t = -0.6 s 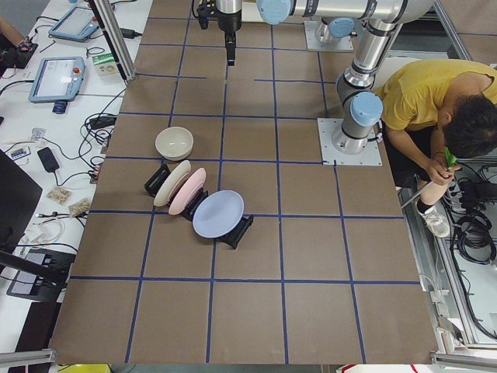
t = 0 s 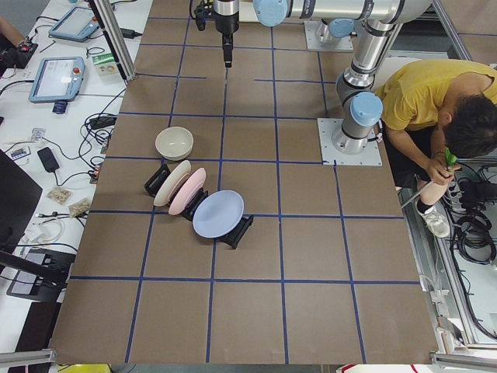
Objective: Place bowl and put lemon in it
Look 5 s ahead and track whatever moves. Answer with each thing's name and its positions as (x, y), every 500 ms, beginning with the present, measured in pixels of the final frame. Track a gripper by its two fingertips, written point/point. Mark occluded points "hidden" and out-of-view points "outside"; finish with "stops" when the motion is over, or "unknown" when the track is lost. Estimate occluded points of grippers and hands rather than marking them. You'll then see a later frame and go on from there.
cream bowl: (174, 143) (174, 143) (174, 143) (174, 143) (174, 143) (174, 143) (174, 138) (174, 132) (179, 121) (198, 95) (217, 68)
right gripper: (228, 68)/(228, 63) (210, 102)/(211, 96) (192, 137)/(193, 129) (181, 155)/(182, 148) (177, 158)/(178, 151) (173, 162)/(174, 155) (171, 157)/(172, 151) (171, 150)/(172, 145) (175, 137)/(176, 134) (196, 108)/(196, 106) (217, 79)/(217, 77)

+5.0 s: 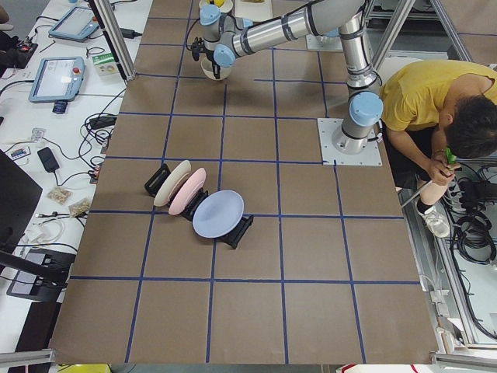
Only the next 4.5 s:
yellow lemon: (217, 2) hidden hidden hidden hidden (221, 71) stops
right gripper: (217, 79)/(217, 77) (216, 77)/(216, 73) (215, 75)/(215, 70) (217, 73)/(217, 68) (221, 71)/(221, 66) (224, 69)/(224, 64) stops

